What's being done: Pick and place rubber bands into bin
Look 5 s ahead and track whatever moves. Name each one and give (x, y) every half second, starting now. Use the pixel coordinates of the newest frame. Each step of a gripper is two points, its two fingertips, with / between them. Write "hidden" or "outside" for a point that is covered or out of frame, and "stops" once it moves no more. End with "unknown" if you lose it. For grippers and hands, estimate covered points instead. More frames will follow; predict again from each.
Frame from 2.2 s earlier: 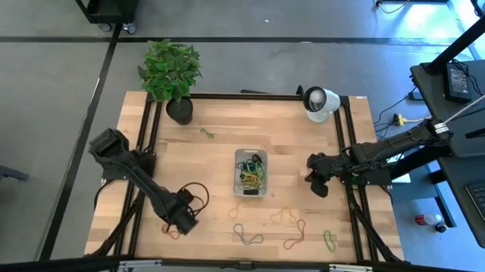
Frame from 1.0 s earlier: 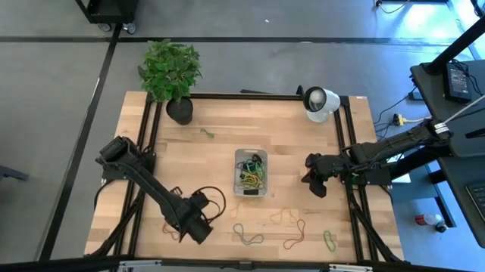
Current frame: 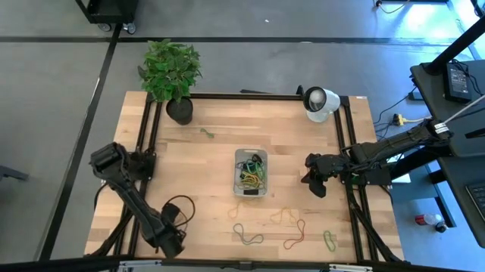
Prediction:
robot's left gripper: (161, 225)/(166, 229) (166, 229)/(169, 231) (181, 222)/(181, 222) (233, 182)/(233, 182) (254, 167)/(254, 167) (250, 175)/(251, 178) (249, 162)/(252, 169) (228, 163)/(228, 163) (206, 164)/(206, 164) (197, 164)/(197, 164) (197, 165)/(197, 166)
robot's right gripper: (301, 183)/(301, 182) (300, 183)/(301, 182) (300, 182)/(300, 182) (297, 182)/(297, 181) (296, 182)/(296, 182) (296, 180)/(296, 180) (295, 180)/(296, 180) (292, 179)/(292, 179) (295, 189)/(295, 189) (286, 209)/(290, 206) (290, 210)/(292, 209)

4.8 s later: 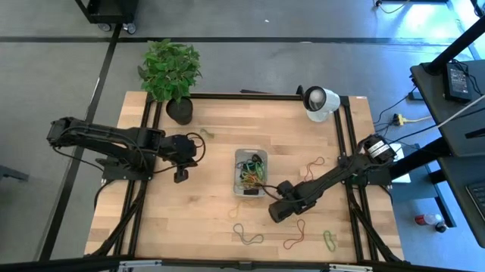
robot's left gripper: (197, 165)/(197, 166) (197, 166)/(197, 166) (197, 166)/(197, 166) (198, 166)/(198, 166) (197, 169)/(197, 169) (197, 169)/(197, 169) (198, 165)/(198, 166) (204, 159)/(207, 166) (216, 144)/(218, 153) (207, 127)/(206, 135) (206, 134)/(205, 135)
robot's right gripper: (287, 210)/(293, 207) (293, 213)/(294, 213) (280, 192)/(280, 192) (253, 169)/(253, 169) (251, 168)/(253, 167) (249, 172)/(255, 167) (258, 173)/(265, 166) (282, 175)/(283, 174) (298, 173)/(299, 173) (305, 170)/(305, 170) (305, 170)/(305, 170)

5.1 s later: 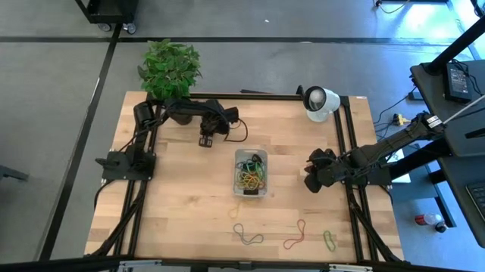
dark red rubber band: hidden hidden hidden hidden hidden (314, 168) (314, 169) (313, 169) (309, 170) (288, 172) hidden
robot's left gripper: (205, 135)/(205, 135) (214, 139)/(214, 139) (244, 156)/(244, 156) (245, 158)/(245, 160) (242, 149)/(243, 154) (216, 148)/(216, 148) (210, 151)/(210, 151) (211, 150)/(211, 150) (209, 153)/(209, 153) (196, 156)/(196, 156) (194, 158)/(194, 158)
robot's right gripper: (305, 170)/(305, 170) (304, 171)/(304, 170) (302, 168)/(302, 168) (299, 168)/(300, 168) (299, 168)/(299, 168) (304, 163)/(307, 161) (307, 163)/(317, 162) (306, 171)/(312, 170) (309, 169)/(309, 169) (285, 158)/(285, 158) (249, 167)/(249, 167)

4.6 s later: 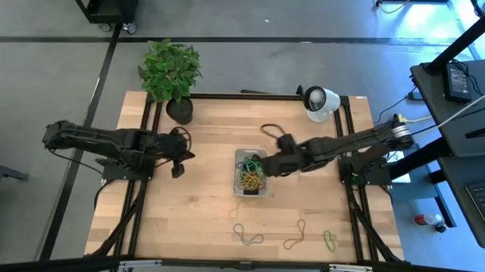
dark red rubber band: (283, 172) hidden hidden hidden (247, 168) (247, 168) (247, 168) (247, 168) (247, 168) (247, 168) hidden
yellow rubber band: (241, 208) (241, 208) (241, 208) (241, 208) (241, 208) (241, 208) (241, 208) (241, 208) (241, 208) hidden (251, 181)
robot's left gripper: (195, 156)/(195, 156) (194, 159)/(194, 159) (193, 163)/(193, 163) (193, 163)/(193, 163) (196, 166)/(196, 166) (209, 191)/(209, 191) (230, 214)/(230, 215) (231, 206)/(232, 211) (229, 213)/(229, 214) (238, 218)/(238, 218) (254, 171)/(254, 171)
robot's right gripper: (277, 158)/(277, 158) (245, 168)/(245, 168) (240, 169)/(243, 167) (246, 167)/(251, 164) (271, 188)/(271, 187) (290, 200)/(290, 200) (306, 194)/(306, 193) (308, 196)/(308, 196) (309, 197)/(309, 197) (306, 197)/(306, 196) (302, 196)/(302, 196)

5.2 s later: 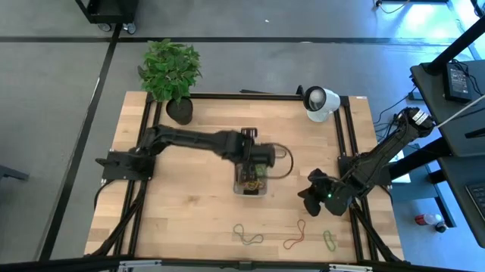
yellow rubber band: (251, 181) (250, 177) (250, 177) (250, 176) hidden hidden (254, 166) (254, 166) (254, 166) hidden hidden
robot's left gripper: (255, 157)/(255, 157) (254, 159)/(254, 159) (254, 167)/(253, 170) (253, 161)/(254, 169) (255, 180)/(255, 180) (259, 174)/(259, 174) (242, 172)/(242, 172) (213, 166)/(213, 166) (205, 176)/(205, 177) stops
robot's right gripper: (298, 196)/(298, 195) (292, 195)/(293, 194) (292, 195)/(293, 195) (295, 199)/(295, 198) (299, 208)/(299, 208) (328, 232)/(329, 232) (330, 243)/(335, 240) (323, 241)/(324, 241) (279, 194)/(279, 194) (252, 169)/(252, 169) (248, 171)/(253, 168)

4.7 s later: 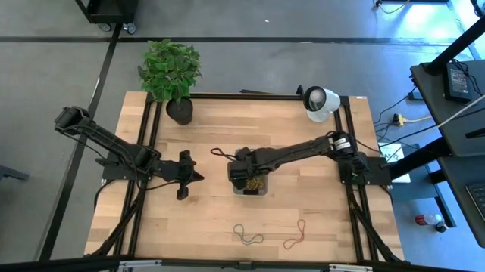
dark green rubber band: (248, 235) (248, 235) (248, 235) (248, 235) (248, 235) (248, 235) hidden (250, 168) stops
robot's left gripper: (204, 179)/(204, 179) (204, 179)/(204, 182) (217, 190)/(217, 194) (239, 215)/(238, 221) (242, 221)/(239, 229) (240, 229)/(240, 229) (252, 202)/(252, 202) (247, 161)/(247, 161) (251, 164)/(251, 164) (248, 155)/(247, 163) (226, 134)/(225, 137)
robot's right gripper: (249, 171)/(251, 170) (249, 171)/(256, 166) (275, 200)/(278, 195) (303, 220)/(305, 216) (311, 227)/(312, 222) (311, 226)/(313, 221) (306, 219)/(307, 215) (294, 205)/(297, 201) (282, 192)/(285, 189) (279, 191)/(282, 188) (294, 202)/(294, 202)

